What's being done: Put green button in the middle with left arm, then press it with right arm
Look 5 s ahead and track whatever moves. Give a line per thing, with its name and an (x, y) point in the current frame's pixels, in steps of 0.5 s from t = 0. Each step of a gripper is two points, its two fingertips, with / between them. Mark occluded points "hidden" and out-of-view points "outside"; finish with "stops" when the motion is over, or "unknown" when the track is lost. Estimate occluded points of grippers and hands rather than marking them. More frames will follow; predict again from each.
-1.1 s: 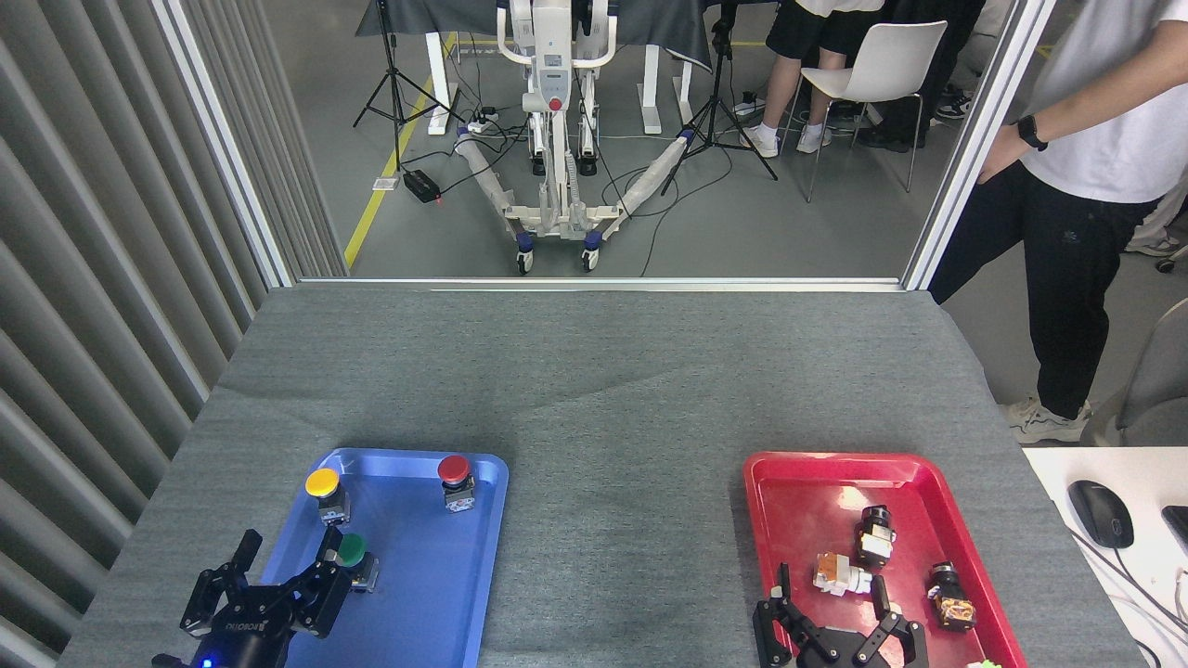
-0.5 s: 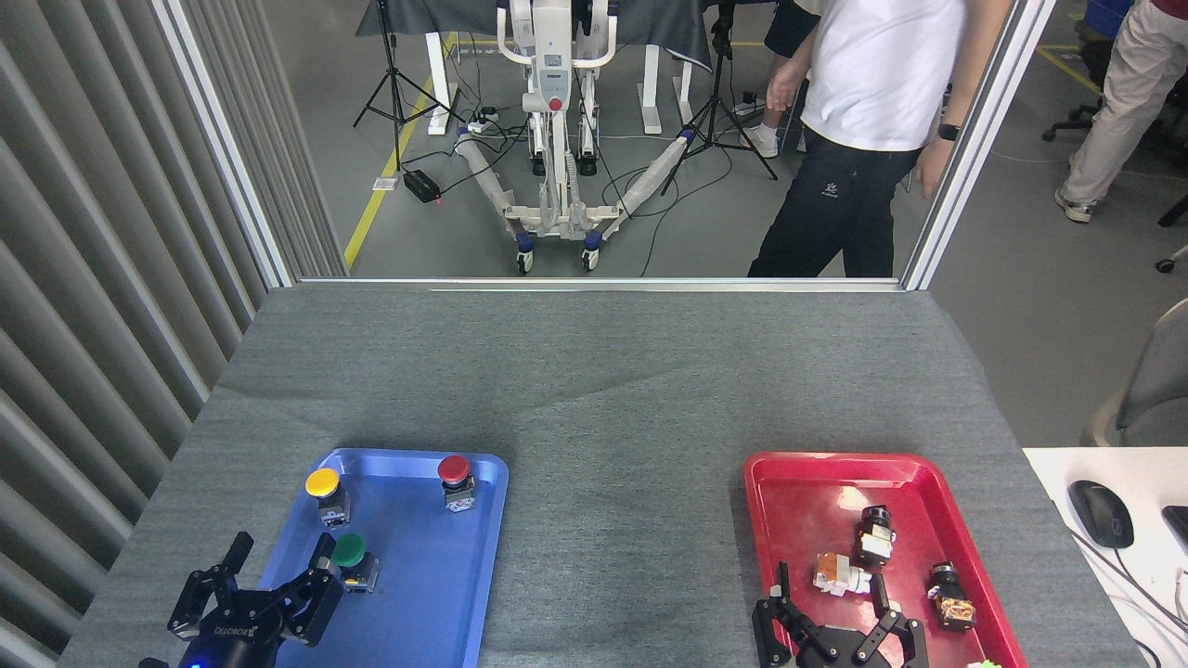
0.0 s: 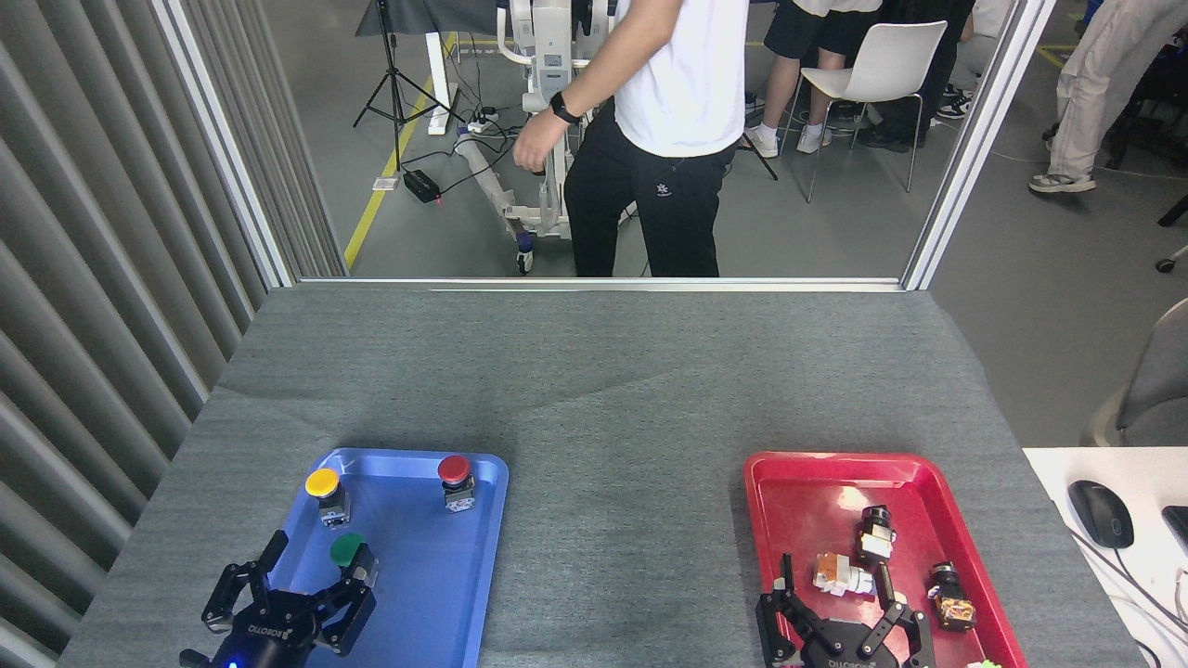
green push button: (353, 560) (353, 560) (353, 560) (353, 560) (353, 560) (353, 560) (358, 557) (387, 541) (547, 525) (615, 537) (616, 546)
robot's left gripper: (284, 527)/(360, 538) (279, 519)/(356, 530) (299, 527)/(374, 540) (275, 556)/(352, 563) (281, 581)/(355, 584) (309, 563)/(376, 568) (354, 557)/(381, 560) (392, 540)/(392, 540) (568, 510)/(568, 510) (621, 535)/(621, 535) (590, 526)/(642, 569)

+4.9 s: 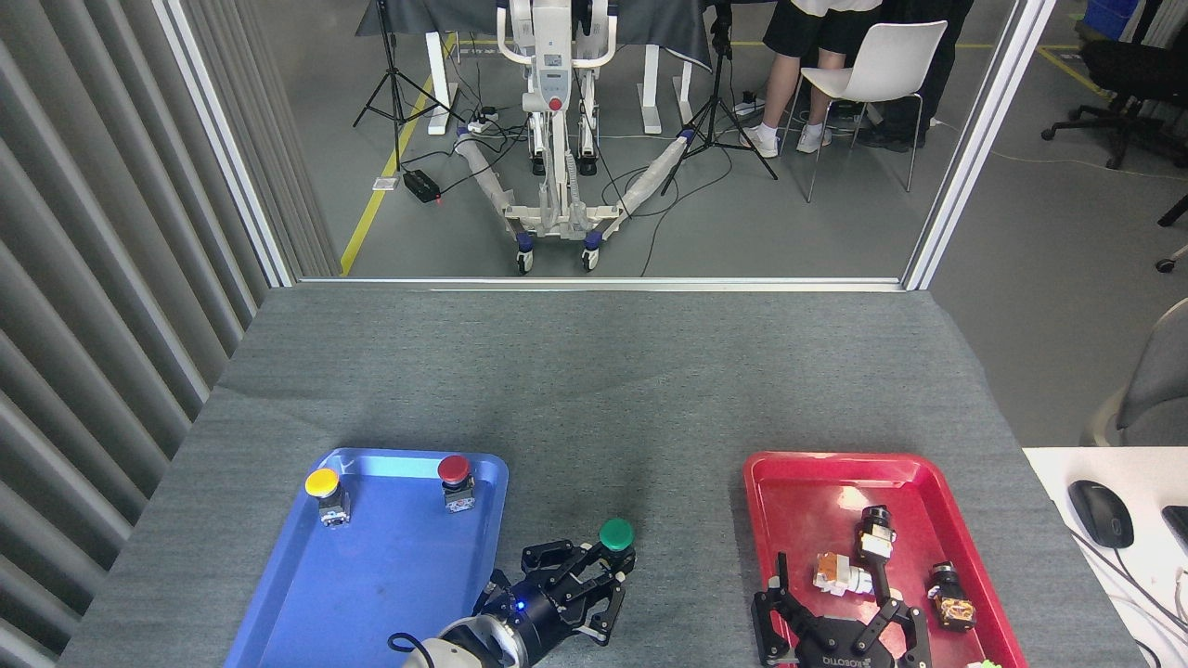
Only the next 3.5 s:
robot's left gripper: (602, 530)/(637, 558) (593, 527)/(644, 570) (451, 496)/(525, 517) (339, 532)/(417, 536) (330, 535)/(407, 533) stops
robot's right gripper: (873, 564)/(785, 556) (873, 566)/(785, 558) (867, 563)/(779, 556) (765, 524)/(714, 525) (661, 506)/(652, 507) (629, 529)/(620, 531) (630, 530)/(619, 532) (758, 524)/(679, 529)

